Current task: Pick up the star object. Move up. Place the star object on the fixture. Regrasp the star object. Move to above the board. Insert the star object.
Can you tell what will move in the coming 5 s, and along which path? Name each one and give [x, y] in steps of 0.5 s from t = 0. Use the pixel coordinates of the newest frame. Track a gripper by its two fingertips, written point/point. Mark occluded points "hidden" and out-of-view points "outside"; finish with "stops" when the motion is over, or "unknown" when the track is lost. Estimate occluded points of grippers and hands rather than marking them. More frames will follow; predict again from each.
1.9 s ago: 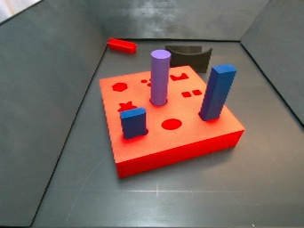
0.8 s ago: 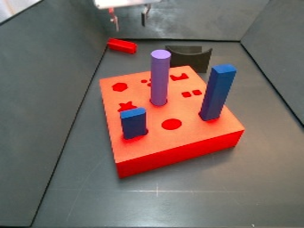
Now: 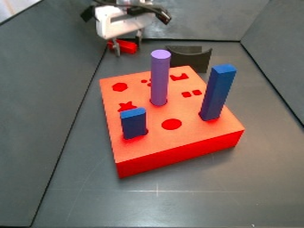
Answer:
red star peg: [122, 46] [123, 46] [123, 44] [122, 35] [122, 26] [121, 20] hidden hidden hidden [163, 2] [177, 2]
gripper: [138, 47]/[120, 54] [134, 51]/[126, 54] [134, 49]/[126, 52] [134, 45]/[126, 48] [133, 33]/[124, 36] [132, 18]/[123, 21] outside/[121, 1] outside/[130, 0] [158, 3]/[145, 4] [171, 6]/[157, 6] [187, 6]/[172, 7]

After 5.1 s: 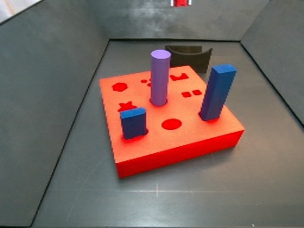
red star peg: [181, 1] [191, 4] [190, 19] [188, 34] [187, 46] stops
gripper: [190, 6]/[176, 7] [202, 6]/[187, 8] [202, 6]/[187, 7] [198, 31]/[184, 31] [197, 51]/[184, 51] [202, 52]/[178, 51] [209, 37]/[179, 36] [214, 14]/[182, 13] [219, 2]/outside [218, 2]/outside [216, 2]/outside

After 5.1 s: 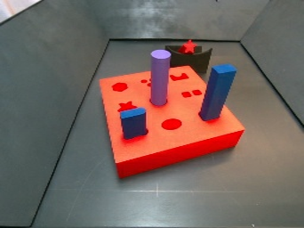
red star peg: [187, 49] [187, 49] [187, 49] [187, 49] [187, 49] [187, 49] [187, 49] [187, 49] [188, 42] [189, 27] [192, 9]
gripper: [216, 1]/outside outside outside outside [208, 2]/[176, 0] [203, 25]/[173, 25] [201, 42]/[173, 42] [200, 51]/[173, 51] [193, 48]/[181, 48] [196, 29]/[183, 29] [202, 4]/[187, 5]

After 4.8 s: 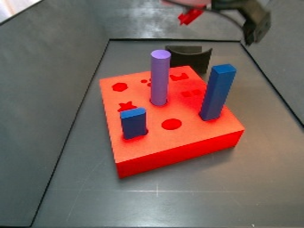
red star peg: [191, 15] [192, 0] hidden hidden hidden hidden hidden hidden [137, 26] [133, 46] [130, 68]
gripper: [199, 14]/[185, 14] outside outside outside outside outside outside outside [153, 19]/[127, 15] [147, 44]/[124, 39] [143, 74]/[124, 68]

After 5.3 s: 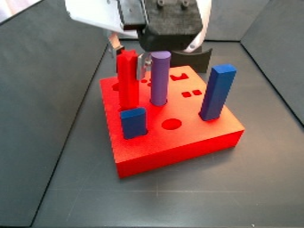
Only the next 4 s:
red star peg: [128, 81] [129, 83] [132, 85] [133, 86] [129, 87] [128, 86] [126, 84] [124, 86] [128, 89]
gripper: [141, 78]/[122, 72] [141, 83]/[123, 77] [145, 80]/[126, 75] [144, 81]/[125, 76] [141, 85]/[122, 80] [142, 83]/[123, 77] [137, 80]/[119, 75] [137, 83]/[118, 77] [136, 89]/[118, 84]

